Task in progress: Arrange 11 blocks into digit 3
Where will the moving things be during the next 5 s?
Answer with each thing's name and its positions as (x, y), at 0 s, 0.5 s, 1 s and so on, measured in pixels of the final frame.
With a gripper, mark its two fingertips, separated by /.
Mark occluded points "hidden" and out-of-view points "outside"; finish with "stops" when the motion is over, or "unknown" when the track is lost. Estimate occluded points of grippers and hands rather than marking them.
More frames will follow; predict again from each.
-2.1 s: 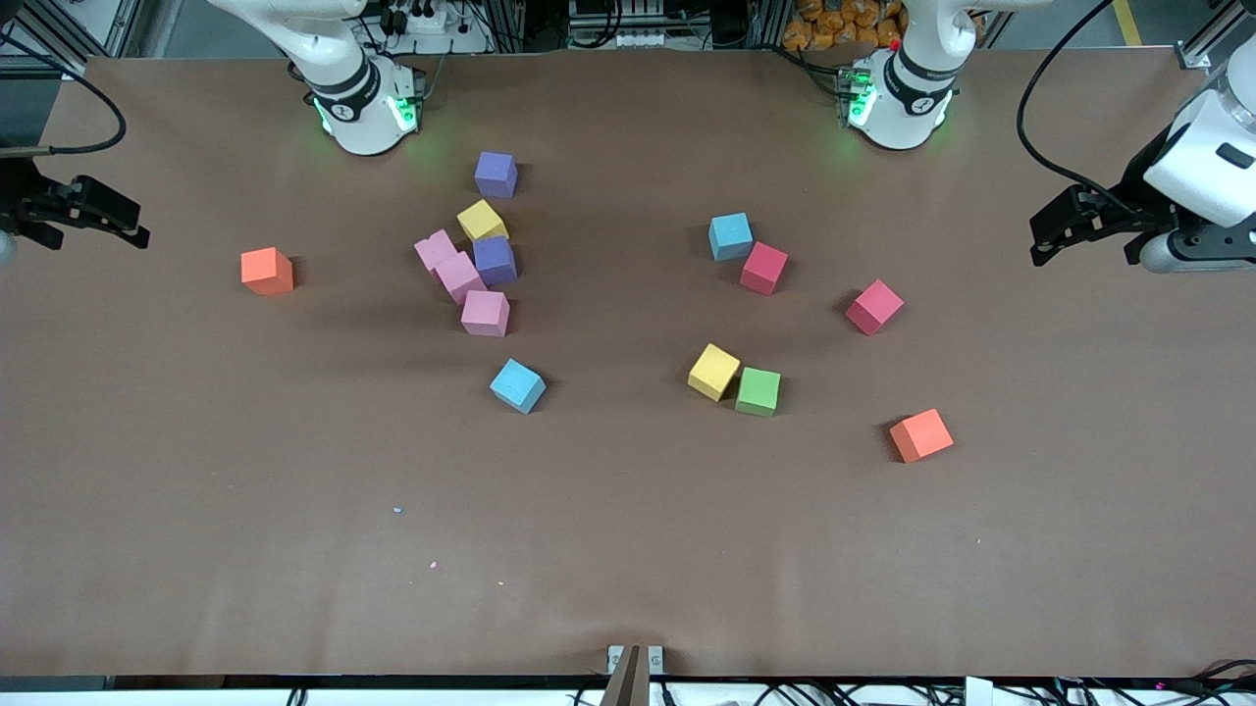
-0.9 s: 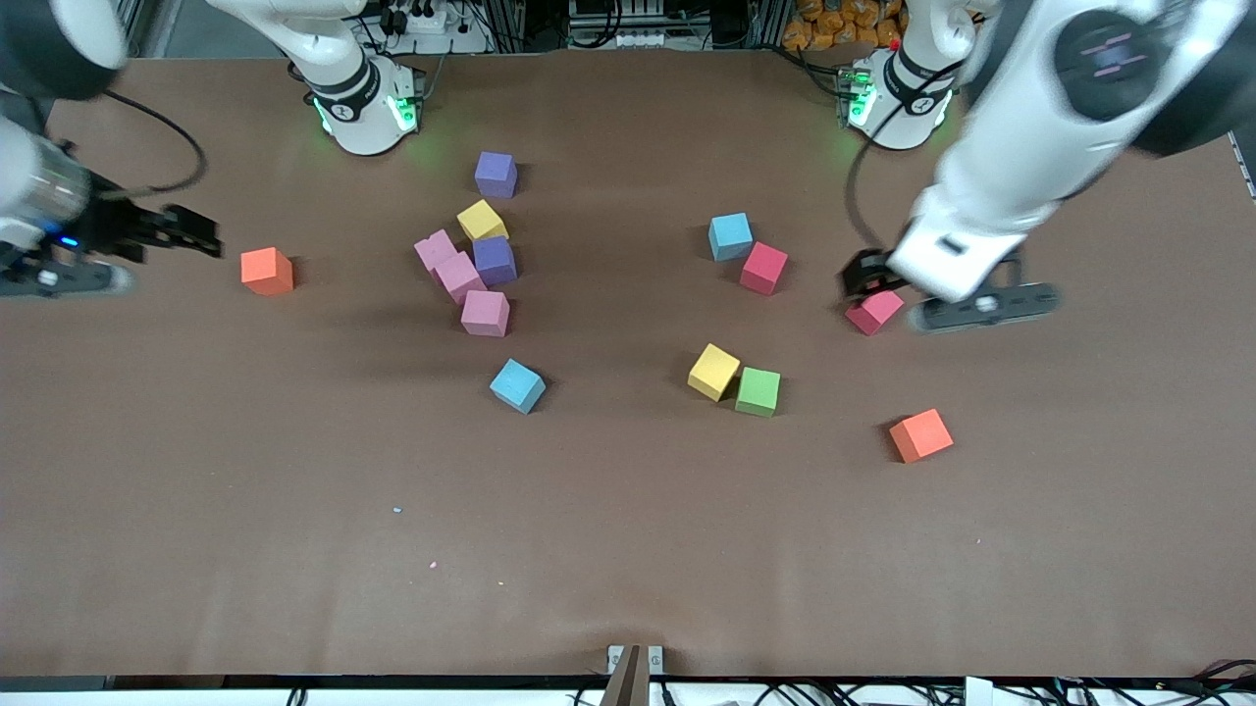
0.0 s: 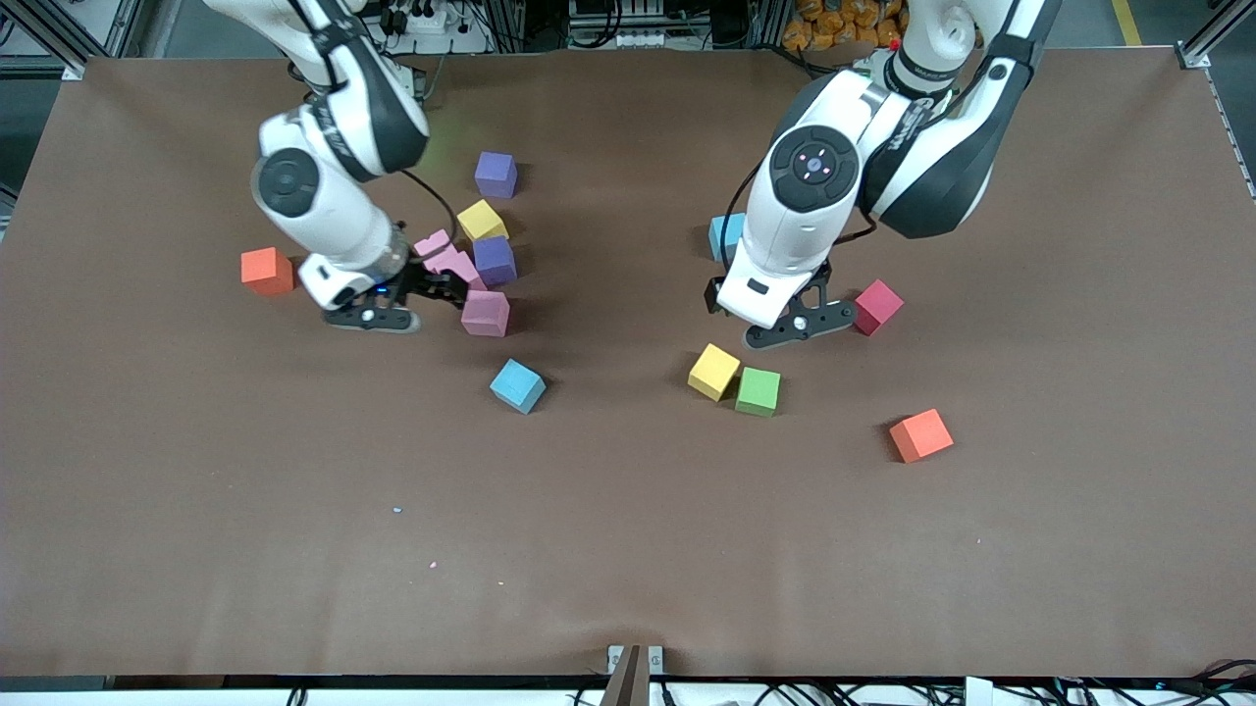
pink block: (485, 312) (485, 312) (485, 312) (483, 317) (481, 323) (505, 308) (555, 264) (583, 220) (596, 214) (604, 221) (611, 232)
robot's left gripper: (730, 311)/(792, 294) (728, 321)/(785, 302) (727, 290)/(781, 271) (731, 270)/(783, 254) (711, 254)/(761, 241) (709, 243)/(756, 232) (706, 238)/(753, 228) (705, 238)/(751, 228) (709, 237)/(753, 227) (718, 241)/(750, 232) (716, 245)/(742, 232)
robot's right gripper: (403, 300)/(456, 304) (453, 301)/(501, 305) (452, 303)/(500, 307) (457, 305)/(501, 309) (464, 318)/(494, 321) (489, 305)/(520, 308) (544, 253)/(574, 256) (563, 209)/(593, 211) (580, 202)/(610, 201) (590, 217)/(620, 218) (597, 227)/(627, 229)

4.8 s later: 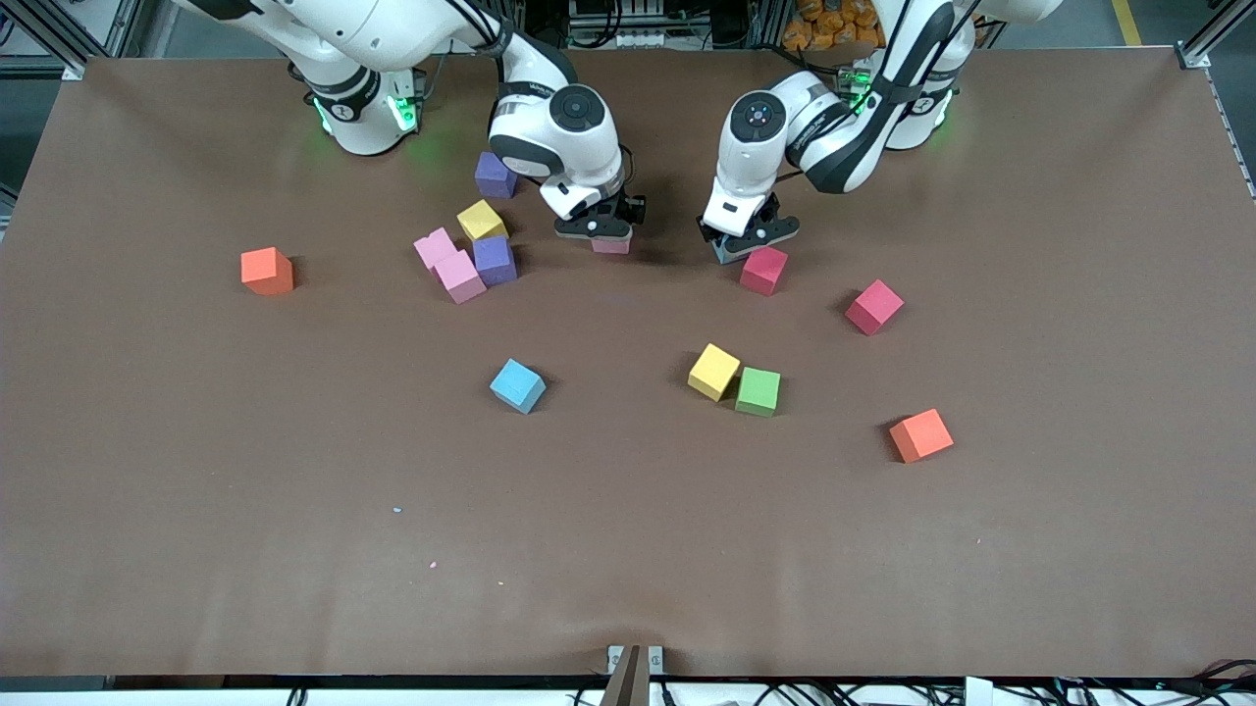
light blue block: (732, 239) (726, 239) (719, 239) (712, 233) (702, 234) (682, 237) (674, 237) (666, 237) (658, 237) stops
robot's left gripper: (719, 243)/(746, 233) (703, 242)/(726, 224) (706, 244)/(723, 221) (702, 240)/(716, 216) (697, 241)/(708, 215) (677, 248)/(684, 221) (665, 253)/(666, 225) (663, 255)/(661, 227) (657, 252)/(655, 224) stops
robot's right gripper: (597, 227)/(626, 229) (590, 229)/(630, 231) (588, 231)/(635, 234) (601, 221)/(650, 221) (593, 221)/(643, 222) (545, 245)/(595, 246) (479, 270)/(531, 271) (465, 247)/(515, 249) (465, 240)/(514, 242) (467, 243)/(516, 244) (460, 251)/(508, 251)

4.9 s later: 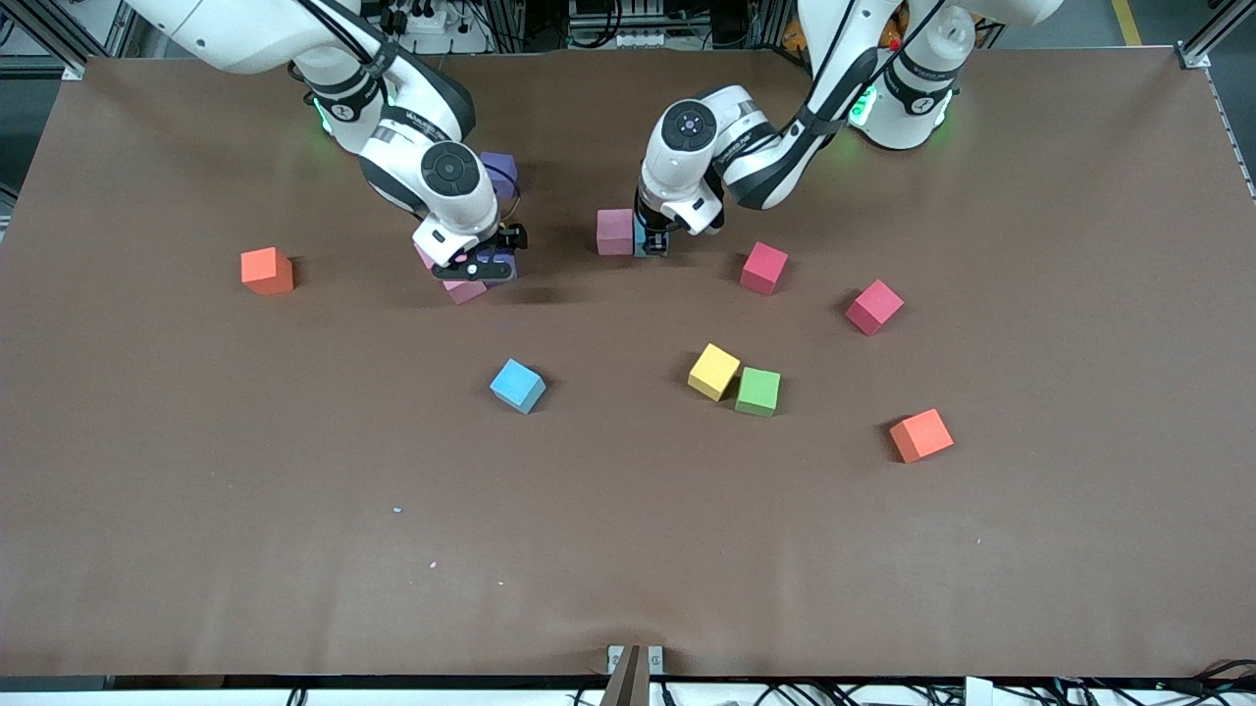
purple block: (494, 261) (493, 271) (492, 272) (491, 274) (485, 278) (482, 285) (481, 286) (479, 285) (486, 275) (498, 261) (532, 232)
pink block: (461, 278) (463, 284) (462, 285) (461, 286) (458, 290) (456, 298) stops
pink block: (438, 253) hidden hidden hidden hidden (402, 259) stops
robot's left gripper: (649, 249)/(647, 222) (647, 249)/(646, 222) (648, 254)/(646, 210) (655, 249)/(655, 202) (676, 293)/(687, 244) (711, 351)/(735, 301) (776, 397)/(804, 346) (802, 409)/(829, 357) (807, 404)/(834, 351) (821, 381)/(849, 326) (846, 384)/(881, 332)
robot's right gripper: (459, 251)/(508, 251) (460, 258)/(508, 260) (462, 263)/(509, 264) (460, 262)/(507, 264) (452, 260)/(500, 262) (452, 277)/(500, 278) (454, 277)/(501, 277) (458, 277)/(499, 276) (464, 277)/(493, 277) (482, 262)/(512, 260) (509, 246)/(536, 234)

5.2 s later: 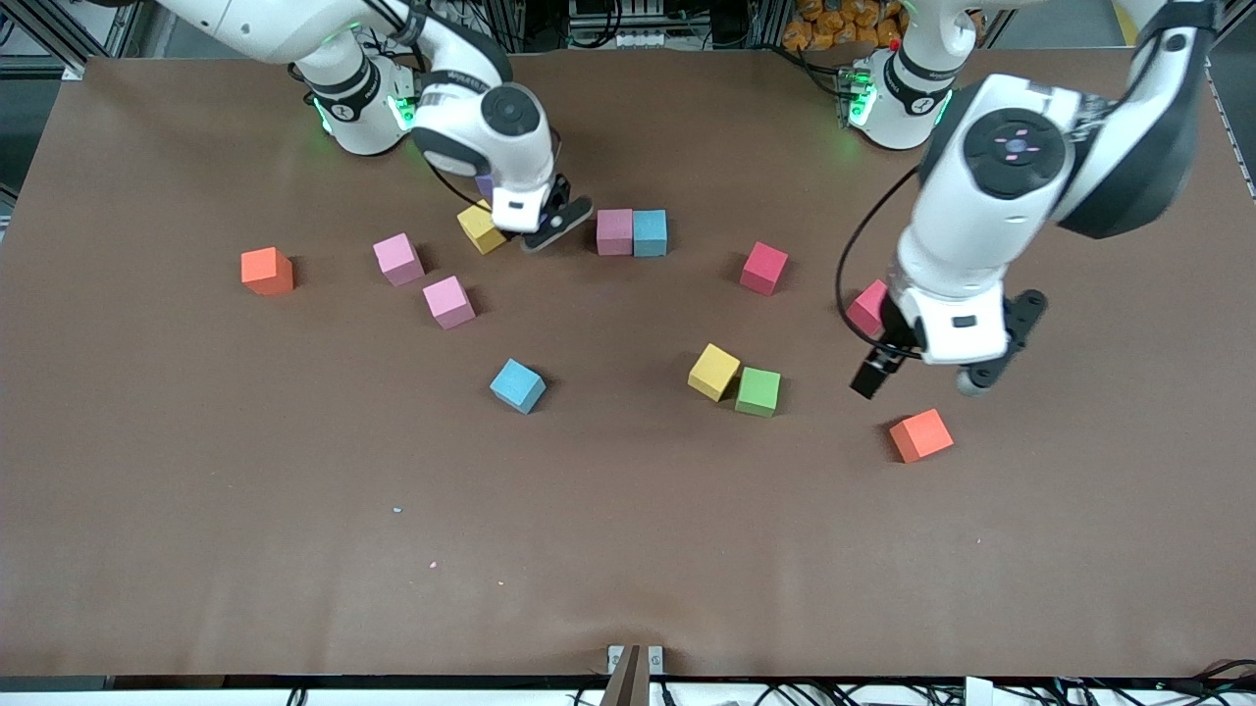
purple block: (547, 220) (553, 207) (556, 217) (558, 230) (563, 238) (571, 239) (576, 238) stops
robot's left gripper: (867, 391)/(905, 340) (917, 394)/(966, 349) (995, 362)/(1057, 332) (1053, 319)/(1123, 298) (1050, 286)/(1125, 270) (1040, 275)/(1119, 262) (1046, 274)/(1125, 261) (1048, 274)/(1127, 261) (1057, 273)/(1136, 258) (1067, 261)/(1147, 245) (1067, 259)/(1147, 244)
robot's right gripper: (523, 236)/(547, 220) (546, 224)/(559, 201) (543, 239)/(547, 214) (550, 254)/(552, 230) (567, 255)/(567, 231) (575, 257)/(575, 233) stops

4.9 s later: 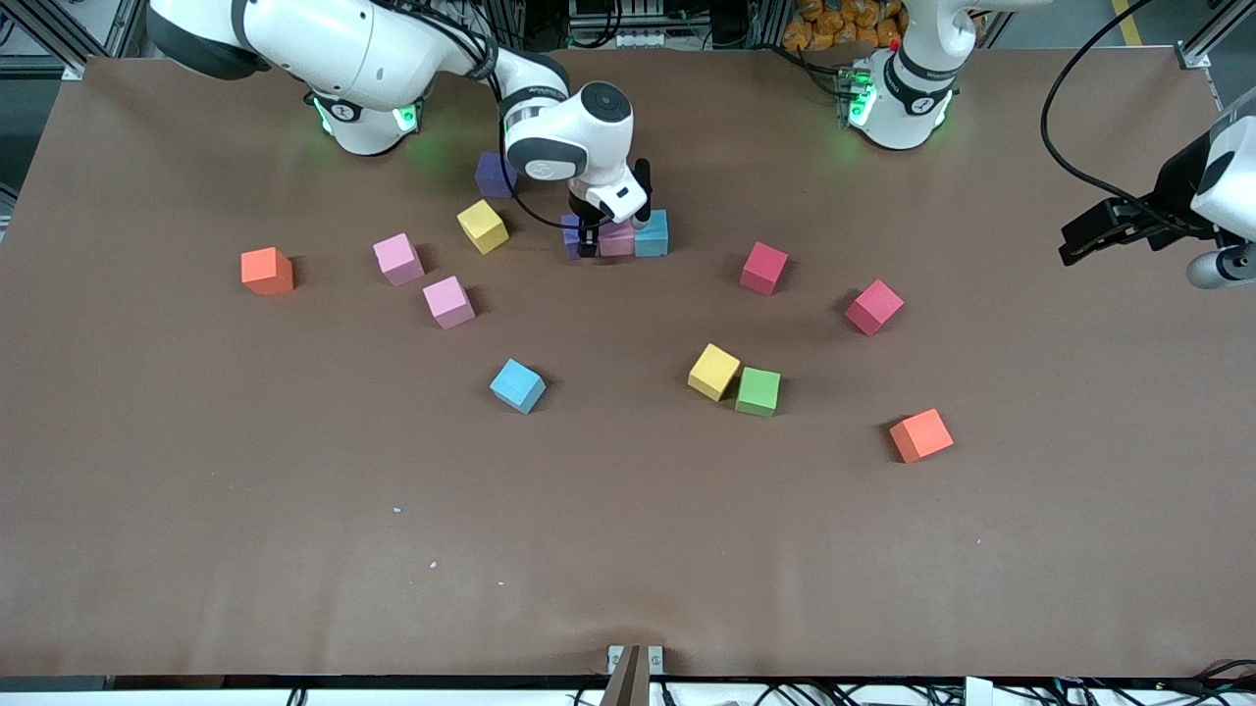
robot's right gripper: (584, 254)/(584, 230) (584, 255)/(585, 229) (585, 261)/(585, 221) (584, 238)/(585, 197) (570, 219)/(577, 176) (519, 289)/(543, 245) (409, 381)/(452, 343) (344, 392)/(408, 381) (381, 388)/(432, 419) (439, 393)/(470, 435) (476, 377)/(513, 411)

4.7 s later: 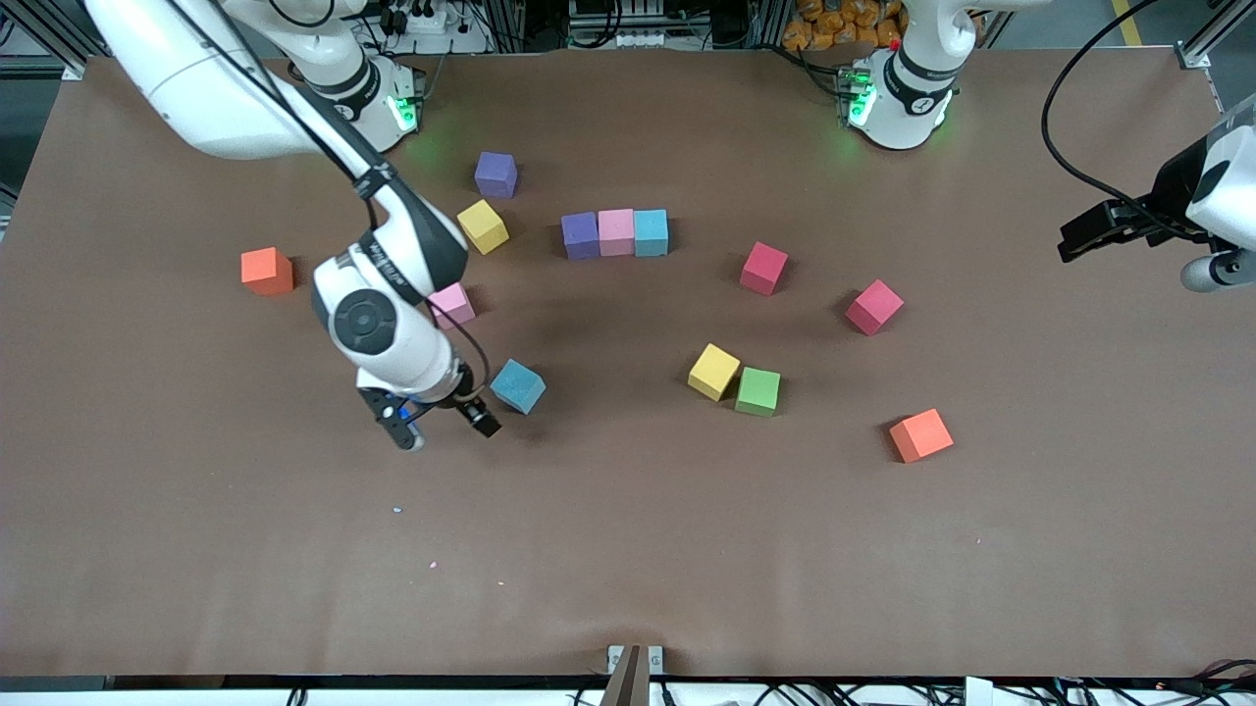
light blue block: (516, 386) (516, 386) (517, 387) (518, 388) hidden hidden hidden hidden hidden hidden (591, 265)
robot's left gripper: (1066, 256)/(1145, 240) (1057, 261)/(1135, 245) (1049, 263)/(1126, 248) (1050, 264)/(1126, 249) (1045, 270)/(1121, 255) (1054, 268)/(1133, 253) (1047, 262)/(1128, 249) (1008, 271)/(1085, 257) (939, 294)/(1012, 287) (892, 313)/(964, 311) (836, 329)/(904, 326)
robot's right gripper: (458, 385)/(490, 425) (481, 377)/(518, 409) (486, 378)/(524, 406) (496, 384)/(523, 404) (508, 380)/(536, 390) (565, 320)/(595, 320) (570, 301)/(600, 296) (574, 287)/(603, 281) (575, 280)/(604, 274) stops

